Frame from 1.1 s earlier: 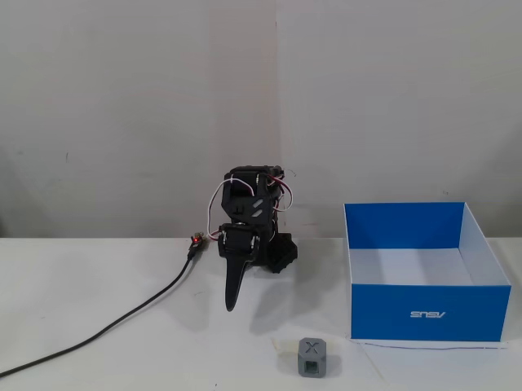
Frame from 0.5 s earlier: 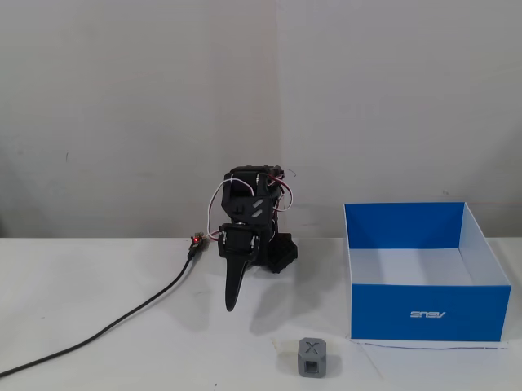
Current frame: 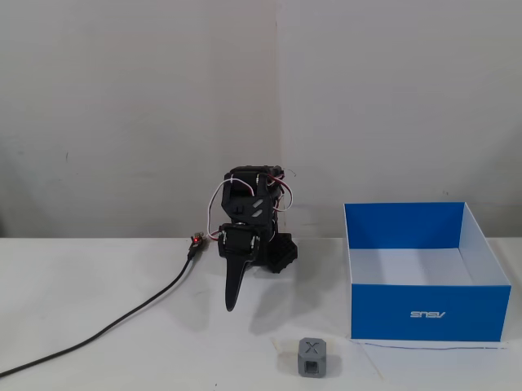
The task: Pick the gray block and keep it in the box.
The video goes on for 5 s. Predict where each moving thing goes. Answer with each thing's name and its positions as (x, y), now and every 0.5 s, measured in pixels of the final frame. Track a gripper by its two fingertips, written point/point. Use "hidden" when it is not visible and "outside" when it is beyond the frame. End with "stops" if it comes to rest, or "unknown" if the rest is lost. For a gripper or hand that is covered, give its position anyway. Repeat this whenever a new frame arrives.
gripper: (236, 315)/(236, 315) (236, 315)/(236, 315) (239, 315)/(239, 315) (240, 311)/(240, 311) (248, 288)/(248, 288) (258, 286)/(258, 286) (275, 286)/(275, 286) (296, 305)/(294, 317) (310, 325)/(309, 353) (318, 345)/(318, 374) (317, 355)/(316, 376)

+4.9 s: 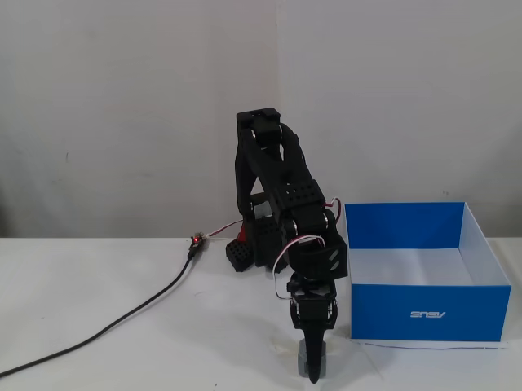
gray block: (312, 358) (313, 357) (327, 312) (388, 237) (410, 228) hidden hidden hidden hidden hidden hidden
gripper: (317, 354)/(316, 380) (317, 355)/(317, 367) (331, 316)/(332, 326) (386, 245)/(399, 247) (402, 236)/(418, 236) (402, 243)/(421, 244) (364, 248)/(364, 248) (251, 286)/(251, 286) (225, 303)/(225, 303) (234, 313)/(234, 313) (235, 316)/(235, 316)

